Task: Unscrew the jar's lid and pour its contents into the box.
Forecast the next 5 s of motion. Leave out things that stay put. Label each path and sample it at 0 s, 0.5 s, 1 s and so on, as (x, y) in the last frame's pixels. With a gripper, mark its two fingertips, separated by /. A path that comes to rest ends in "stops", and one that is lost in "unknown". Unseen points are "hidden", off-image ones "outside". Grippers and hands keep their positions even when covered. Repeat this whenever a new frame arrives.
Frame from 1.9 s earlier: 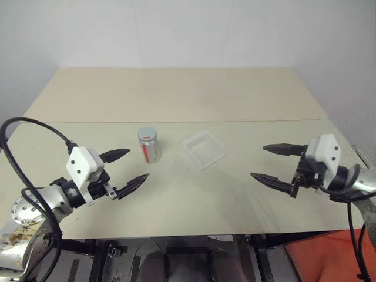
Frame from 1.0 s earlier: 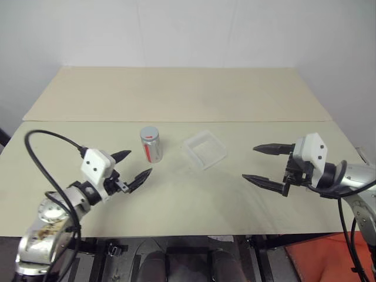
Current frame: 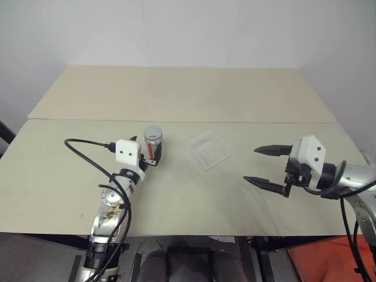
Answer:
silver jar with red stripe: (154, 145) (154, 145) (153, 142) (164, 148) (175, 155) (189, 156) (192, 157) (194, 171) (196, 171) (185, 160) (189, 157)
grey lid with red arrow: (153, 132) (152, 132) (151, 128) (162, 133) (173, 139) (189, 141) (193, 142) (196, 159) (197, 160) (185, 147) (189, 144)
left gripper: (137, 136)/(161, 142) (143, 130)/(166, 136) (145, 130)/(162, 133) (162, 136)/(173, 145) (179, 141)/(186, 154) (193, 141)/(198, 158) (197, 142)/(201, 160) (201, 157)/(203, 178) (203, 159)/(205, 179) (190, 145)/(194, 164) (194, 143)/(199, 161)
right gripper: (254, 150)/(243, 177) (253, 150)/(242, 177) (253, 152)/(242, 179) (226, 135)/(215, 161) (203, 122)/(190, 146) (190, 125)/(178, 149) (187, 129)/(177, 148) (182, 150)/(185, 171) (177, 153)/(185, 180) (198, 134)/(194, 167) (186, 127)/(174, 151)

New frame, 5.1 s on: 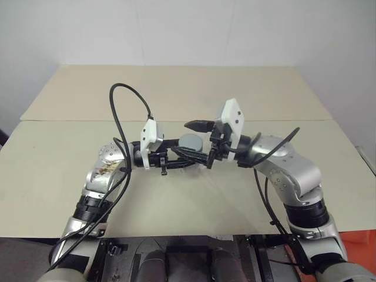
silver jar with red stripe: (190, 157) (182, 161) (184, 157) (190, 155) (192, 155) (182, 155) (184, 158) (189, 156) (190, 157) (189, 158) (182, 162)
grey lid with red arrow: (190, 143) (182, 148) (183, 143) (190, 142) (192, 141) (182, 140) (183, 144) (189, 142) (190, 143) (190, 143) (203, 138)
left gripper: (194, 142)/(200, 160) (187, 146)/(191, 165) (188, 143)/(193, 161) (195, 141)/(200, 159) (197, 141)/(201, 160) (187, 140)/(192, 157) (188, 143)/(193, 162) (194, 142)/(199, 159) (195, 143)/(200, 161) (193, 144)/(198, 162) (187, 148)/(191, 166)
right gripper: (184, 125)/(170, 148) (205, 127)/(193, 150) (212, 129)/(201, 154) (197, 125)/(185, 151) (184, 125)/(170, 147) (199, 127)/(186, 151) (213, 127)/(199, 150) (199, 128)/(186, 154) (191, 128)/(179, 152) (188, 132)/(179, 152) (201, 129)/(192, 145)

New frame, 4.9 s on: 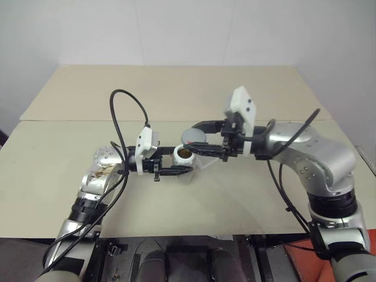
silver jar with red stripe: (184, 164) (173, 152) (173, 148) (171, 119) (198, 113) (206, 120) (182, 117) (167, 129) (164, 138) stops
grey lid with red arrow: (193, 137) (243, 140) (247, 156) (246, 160) stops
left gripper: (190, 151)/(193, 169) (177, 138)/(183, 154) (176, 134)/(184, 150) (178, 107)/(183, 119) (207, 114)/(209, 120) (215, 123)/(218, 127) (192, 122)/(195, 116) (166, 123)/(177, 126) (159, 128)/(173, 133) (157, 134)/(176, 143) (152, 145)/(170, 158)
right gripper: (191, 127)/(183, 146) (243, 133)/(232, 143) (254, 145)/(237, 155) (252, 136)/(235, 150) (251, 131)/(233, 147) (248, 126)/(230, 143) (246, 130)/(229, 148) (244, 134)/(228, 154) (244, 137)/(228, 158) (243, 139)/(229, 161) (243, 141)/(229, 163)

